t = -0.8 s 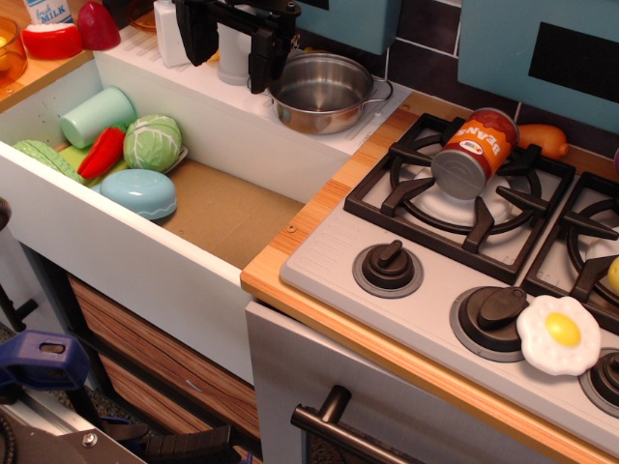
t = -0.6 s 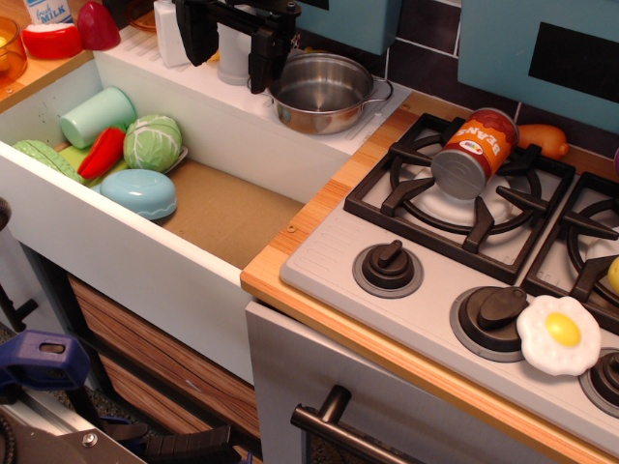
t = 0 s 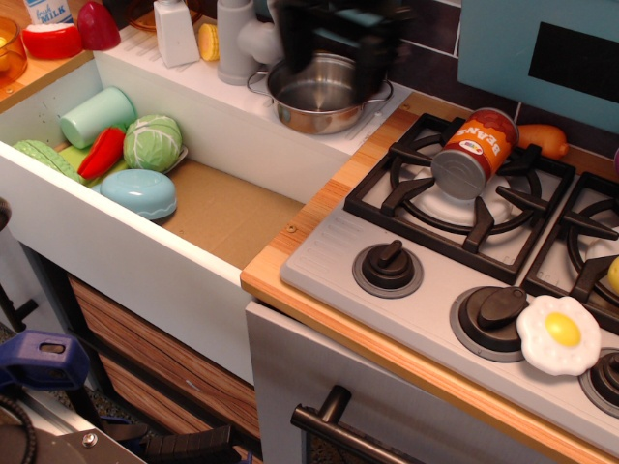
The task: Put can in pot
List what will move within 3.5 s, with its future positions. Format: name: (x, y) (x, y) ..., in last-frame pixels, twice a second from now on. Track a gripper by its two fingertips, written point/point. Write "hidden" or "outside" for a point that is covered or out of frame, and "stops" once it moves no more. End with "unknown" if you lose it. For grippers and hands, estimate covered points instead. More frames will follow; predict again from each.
orange can of beans: (475, 153) (475, 153) (475, 153) (474, 152) (463, 141) (418, 103) (333, 61) (319, 82)
black robot gripper: (295, 72)/(361, 102) (398, 104)/(470, 142) (427, 122)/(496, 155) (439, 138)/(505, 169) (431, 133)/(496, 165) (391, 88)/(451, 125) (316, 38)/(362, 74) (312, 35)/(344, 71)

